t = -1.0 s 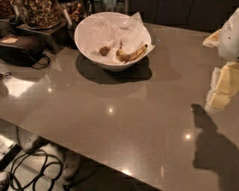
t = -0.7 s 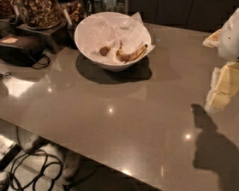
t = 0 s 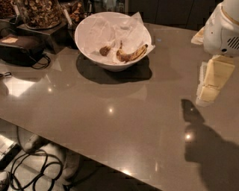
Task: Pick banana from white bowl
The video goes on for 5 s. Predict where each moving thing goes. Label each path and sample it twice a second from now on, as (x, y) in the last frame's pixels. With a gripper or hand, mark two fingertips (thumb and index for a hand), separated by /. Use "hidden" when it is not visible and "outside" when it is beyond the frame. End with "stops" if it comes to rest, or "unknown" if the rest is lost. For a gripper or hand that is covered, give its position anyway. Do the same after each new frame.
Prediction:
robot gripper with yellow fingers: (202, 104)/(192, 41) (195, 101)/(182, 39) (182, 87)/(175, 31) (164, 70)/(164, 21) (148, 60)/(152, 16) (133, 50)/(139, 10) (126, 46)/(133, 8) (118, 44)/(128, 11) (109, 44)/(123, 16) (111, 48)/(127, 24) (116, 51)/(130, 32)

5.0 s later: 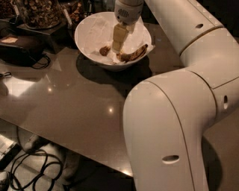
overripe banana: (131, 55) (131, 55) (131, 55) (131, 55) (131, 55) (130, 55) (130, 53) (130, 49) (130, 43) (128, 43) (127, 44)
robot gripper with yellow fingers: (116, 51)/(130, 32) (120, 57)/(132, 41) (122, 60)/(133, 45) (122, 61)/(133, 48) (122, 62)/(132, 51) (123, 62)/(129, 53) (125, 61)/(128, 52) (125, 57)/(129, 48) (126, 52)/(130, 43) (124, 52)/(128, 42) (122, 53)/(126, 43)
human hand: outside outside outside outside outside outside outside outside outside (173, 19)/(177, 22) (156, 2)/(161, 4)

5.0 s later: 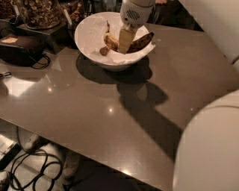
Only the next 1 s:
overripe banana: (127, 44) (126, 49) (125, 54)
robot gripper with yellow fingers: (122, 53)/(126, 43) (121, 59)/(125, 48) (120, 64)/(124, 53)
human hand: (156, 2)/(161, 4) (165, 14)/(169, 16) (174, 25)/(177, 28)

